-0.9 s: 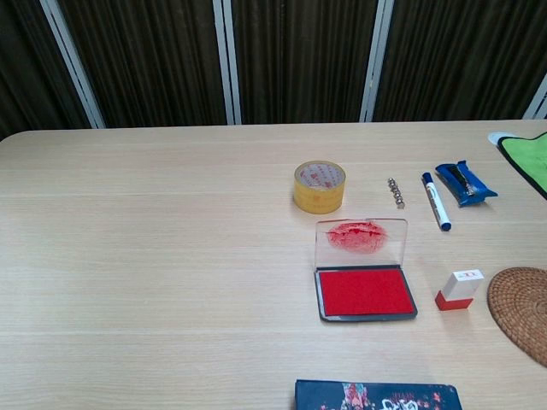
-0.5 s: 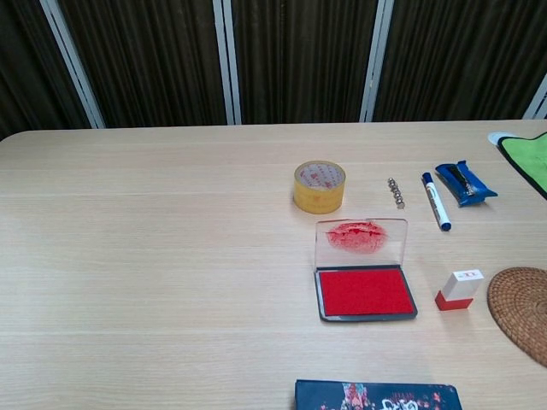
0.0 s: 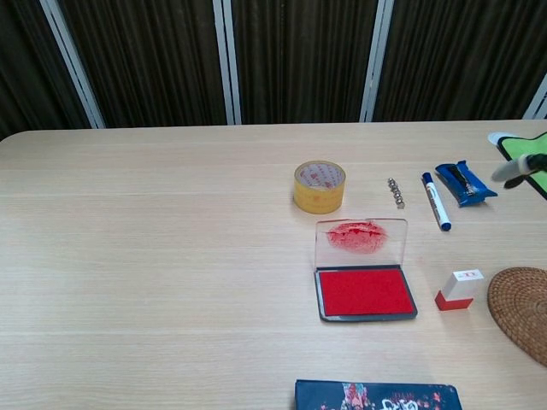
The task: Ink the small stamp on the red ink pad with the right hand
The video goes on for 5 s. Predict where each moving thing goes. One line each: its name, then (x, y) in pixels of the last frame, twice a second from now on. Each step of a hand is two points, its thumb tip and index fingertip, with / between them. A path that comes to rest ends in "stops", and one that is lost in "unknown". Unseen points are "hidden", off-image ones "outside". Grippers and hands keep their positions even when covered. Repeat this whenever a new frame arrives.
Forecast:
small white and red stamp: (459, 290) (459, 290) (459, 290) (459, 290) (459, 290) (453, 279) (382, 244) (350, 266) (365, 272) (367, 279) (370, 284)
right robot hand: (545, 229)/(493, 178) (498, 271)/(455, 226) (473, 288)/(440, 252) (468, 289)/(442, 263) (462, 286)/(451, 274) (454, 275)/(446, 263) (384, 239)/(375, 228) (350, 261)/(341, 249) (364, 268)/(356, 257) (367, 276)/(358, 266) (370, 283)/(360, 272)

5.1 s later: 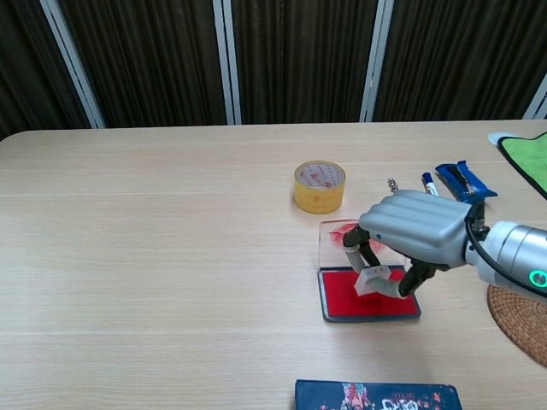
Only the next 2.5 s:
small white and red stamp: (371, 284) (413, 236) (451, 255) (453, 263) (449, 268) (448, 268)
right robot hand: (371, 284)/(362, 272) (414, 230)/(407, 220) (452, 250)/(445, 239) (454, 259)/(446, 248) (452, 266)/(441, 253) (458, 272)/(440, 253)

